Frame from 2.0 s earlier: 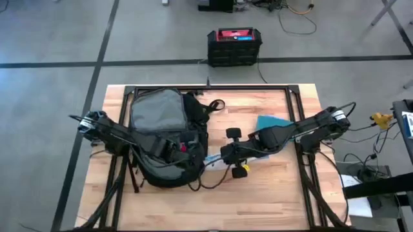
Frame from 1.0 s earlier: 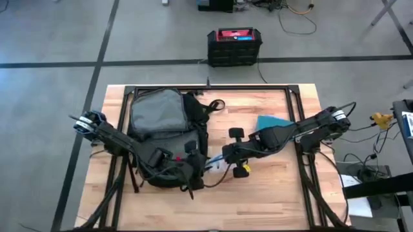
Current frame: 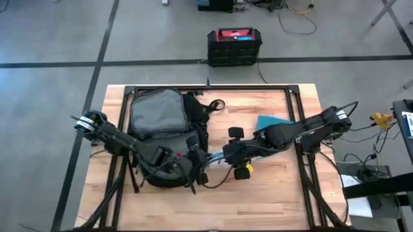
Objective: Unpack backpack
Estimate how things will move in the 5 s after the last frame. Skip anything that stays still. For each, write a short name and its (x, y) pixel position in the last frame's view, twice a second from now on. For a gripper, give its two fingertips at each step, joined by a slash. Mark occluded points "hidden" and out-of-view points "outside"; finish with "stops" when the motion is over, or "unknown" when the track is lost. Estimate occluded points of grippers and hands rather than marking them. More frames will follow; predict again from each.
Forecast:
translucent zipper pouch with blue trim: (234, 157) (234, 155) (234, 154) (235, 153) (234, 154) (231, 155) (226, 155) (217, 145) (221, 141) (231, 146) (228, 150)
flat pink and white packet: hidden hidden hidden hidden (223, 162) (221, 161) (218, 160) (210, 151) hidden hidden hidden
left gripper: (212, 157)/(212, 155) (212, 158)/(211, 155) (212, 158)/(211, 156) (212, 159)/(211, 156) (206, 155)/(205, 152) (201, 153)/(200, 150) (196, 151)/(195, 149) (184, 141)/(184, 138) (196, 140)/(195, 138) (220, 151)/(219, 148) (224, 164)/(223, 162)
right gripper: (215, 157)/(216, 160) (214, 157)/(215, 159) (214, 156)/(215, 159) (214, 156)/(214, 159) (227, 151)/(228, 154) (242, 146)/(243, 149) (257, 140)/(257, 143) (269, 131)/(269, 134) (271, 130)/(272, 134) (266, 135)/(267, 142) (258, 141)/(259, 149)

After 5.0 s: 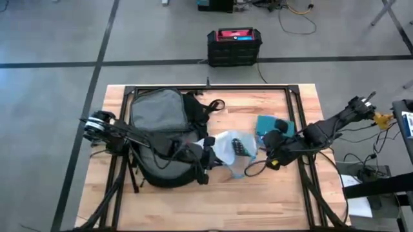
translucent zipper pouch with blue trim: (228, 150) (229, 149) (228, 148) (227, 148) (225, 147) (226, 146) (227, 145) (228, 144) (228, 144) (226, 143) (224, 142)
black calculator: (237, 148) (238, 149) (239, 150) (242, 151) (245, 152) (253, 156) (263, 161) (272, 167) (275, 171) (275, 173) (274, 175)
left gripper: (224, 164)/(223, 162) (226, 163)/(225, 160) (226, 162)/(225, 159) (224, 164)/(224, 161) (224, 164)/(223, 162) (223, 162)/(222, 160) (222, 160)/(221, 157) (221, 157)/(220, 155) (221, 156)/(220, 154) (219, 157)/(218, 154) (216, 158)/(215, 155)
right gripper: (258, 141)/(259, 149) (251, 146)/(254, 153) (241, 151)/(247, 154) (241, 150)/(246, 153) (242, 151)/(246, 154) (250, 155)/(253, 158) (260, 160)/(263, 163) (269, 166)/(272, 168) (271, 171)/(275, 174) (255, 168)/(259, 172) (233, 158)/(237, 163)

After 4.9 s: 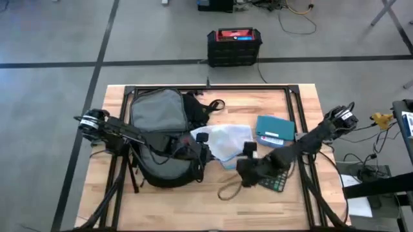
translucent zipper pouch with blue trim: (225, 143) (220, 137) (218, 135) (219, 137) (218, 139) (218, 141) (217, 140) stops
right gripper: (233, 161)/(237, 167) (233, 146)/(237, 150) (230, 142)/(234, 146) (233, 148)/(237, 152) (225, 149)/(229, 154) (219, 154)/(221, 160) (215, 152)/(217, 159) (212, 149)/(213, 156) (212, 148)/(214, 154) stops

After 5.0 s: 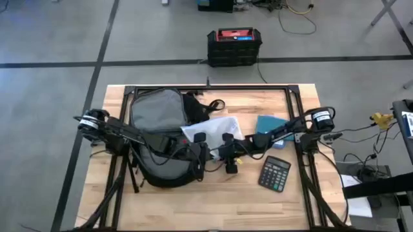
right gripper: (211, 150)/(212, 153) (218, 154)/(218, 157) (239, 160)/(241, 162) (250, 160)/(253, 163) (235, 157)/(240, 161) (226, 155)/(231, 159) (224, 154)/(229, 158) (225, 154)/(229, 157) (230, 162)/(233, 167) (239, 173)/(240, 180) (242, 167)/(244, 175)

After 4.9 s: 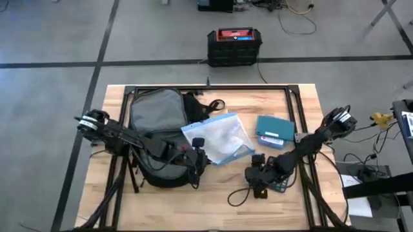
left gripper: (212, 163)/(212, 160) (213, 162)/(212, 159) (212, 161)/(211, 159) (212, 161)/(212, 158) (214, 163)/(213, 161) (216, 166)/(215, 163) (218, 169)/(217, 167) stops
right gripper: (245, 169)/(246, 179) (232, 155)/(237, 159) (235, 149)/(241, 153) (236, 144)/(242, 147) (234, 141)/(241, 143) (230, 139)/(237, 140) (228, 138)/(234, 137) (228, 139)/(235, 138) (227, 140)/(234, 139) (226, 141)/(233, 140) (226, 142)/(230, 142)

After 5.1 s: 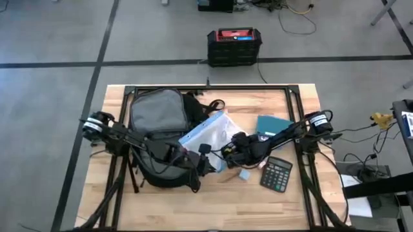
small light blue block: (244, 175) (244, 175) (245, 174) hidden hidden (255, 175) (255, 175) (255, 175) (255, 175) hidden (255, 175)
flat pink and white packet: (232, 140) (232, 140) (233, 143) (233, 164) (233, 179) (232, 181) stops
left gripper: (217, 171)/(216, 168) (217, 170)/(216, 168) (213, 167)/(212, 164) (206, 155)/(205, 152) (199, 152)/(198, 149) stops
right gripper: (226, 142)/(230, 142) (226, 142)/(229, 141) (227, 146)/(229, 147) (230, 163)/(232, 165) (232, 173)/(233, 177) (229, 167)/(232, 173) (228, 163)/(231, 169) (228, 169)/(231, 174) (228, 176)/(230, 181) (228, 170)/(230, 176) (229, 162)/(231, 168)

